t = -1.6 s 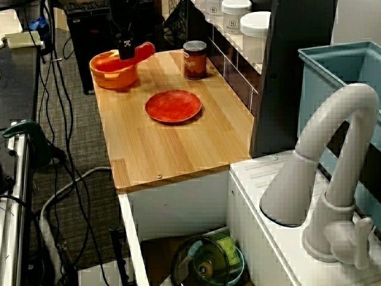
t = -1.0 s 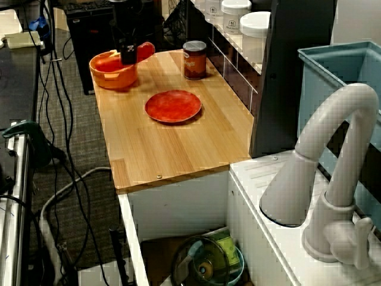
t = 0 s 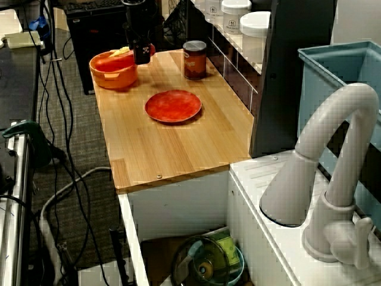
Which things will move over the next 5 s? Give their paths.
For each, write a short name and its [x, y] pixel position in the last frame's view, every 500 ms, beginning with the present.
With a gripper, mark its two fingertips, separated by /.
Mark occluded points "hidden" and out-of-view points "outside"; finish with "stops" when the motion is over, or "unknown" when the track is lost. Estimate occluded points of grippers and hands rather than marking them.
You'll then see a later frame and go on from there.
red toy sausage: [126, 59] [125, 49] [125, 38] [117, 56] [123, 75] [132, 92] [140, 99] stops
red plate: [173, 106] [173, 106] [173, 106] [173, 106] [173, 106] [173, 106] [173, 106] [173, 105] [170, 100] stops
black robot gripper: [143, 63]/[140, 52] [143, 53]/[141, 43] [143, 43]/[142, 34] [134, 61]/[135, 51] [140, 80]/[140, 69] [150, 97]/[149, 86] [158, 105]/[155, 93] [156, 103]/[153, 92] [158, 102]/[152, 92] [160, 95]/[151, 89] [153, 91]/[145, 86]

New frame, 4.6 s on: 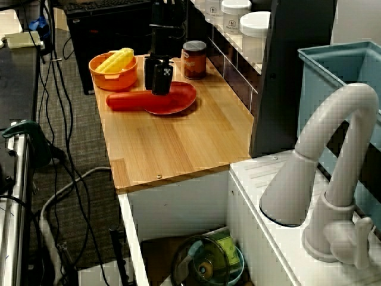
black robot gripper: [160, 94]/[151, 89] [151, 91]/[143, 85] [143, 87]/[136, 81] [134, 84]/[128, 78] [135, 90]/[132, 83] [138, 95]/[135, 88] [137, 96]/[135, 89] [137, 92]/[135, 85] [139, 85]/[137, 77] [147, 72]/[145, 64] [146, 82]/[145, 72]

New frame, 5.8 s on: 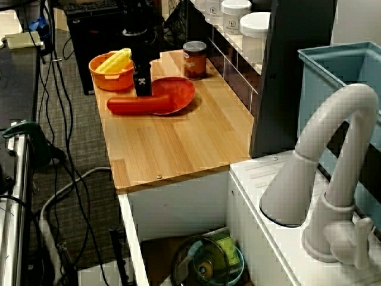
red toy sausage: [141, 104] [141, 108] [135, 123] [137, 121] [140, 118] [143, 116] stops
black robot gripper: [145, 97]/[145, 85] [139, 100]/[141, 88] [132, 104]/[136, 91] [130, 95]/[134, 83] [129, 86]/[133, 74] [128, 77]/[131, 66] [122, 81]/[129, 69] [115, 87]/[127, 75] [113, 91]/[126, 79] [110, 96]/[126, 82] [110, 107]/[128, 92]

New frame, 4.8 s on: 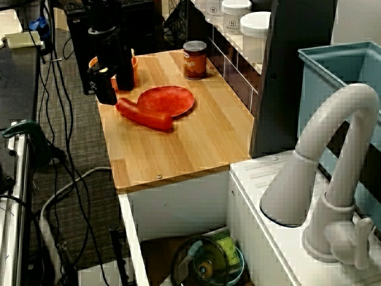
red toy sausage: [143, 115] [143, 115] [143, 115] [144, 115] [144, 115] [144, 115] [146, 115] [144, 109] [136, 117] [133, 120] [131, 124]
black robot gripper: [108, 104]/[126, 89] [113, 111]/[130, 95] [117, 116]/[134, 99] [122, 117]/[138, 101] [127, 120]/[142, 103] [128, 121]/[142, 104] [131, 120]/[142, 105] [130, 112]/[140, 101] [132, 95]/[141, 86] [134, 83]/[143, 70] [133, 86]/[143, 71]

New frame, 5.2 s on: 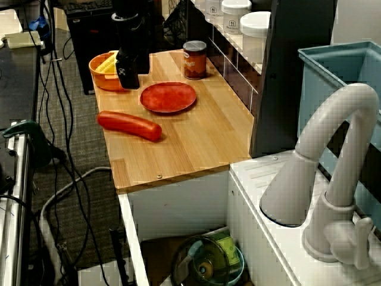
red toy sausage: [130, 125] [130, 125] [130, 124] [131, 124] [131, 124] [132, 123] [132, 123] [134, 120] [135, 116] [143, 91] [157, 71]
black robot gripper: [132, 88]/[142, 73] [120, 97]/[133, 82] [113, 104]/[127, 88] [109, 111]/[123, 94] [106, 117]/[119, 100] [109, 123]/[122, 105] [115, 129]/[127, 111] [119, 124]/[128, 110] [121, 119]/[129, 107] [129, 96]/[135, 84] [143, 76]/[146, 66]

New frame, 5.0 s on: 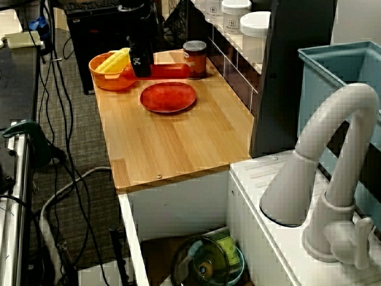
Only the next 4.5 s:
red toy sausage: [157, 71] [161, 78] [166, 85] [164, 89] stops
black robot gripper: [143, 76]/[146, 66] [148, 83]/[151, 72] [154, 90]/[155, 79] [152, 93]/[155, 79] [149, 91]/[152, 76] [142, 74]/[145, 60] [132, 60]/[135, 47] [129, 50]/[131, 39] [121, 53]/[124, 40] [115, 58]/[119, 45]

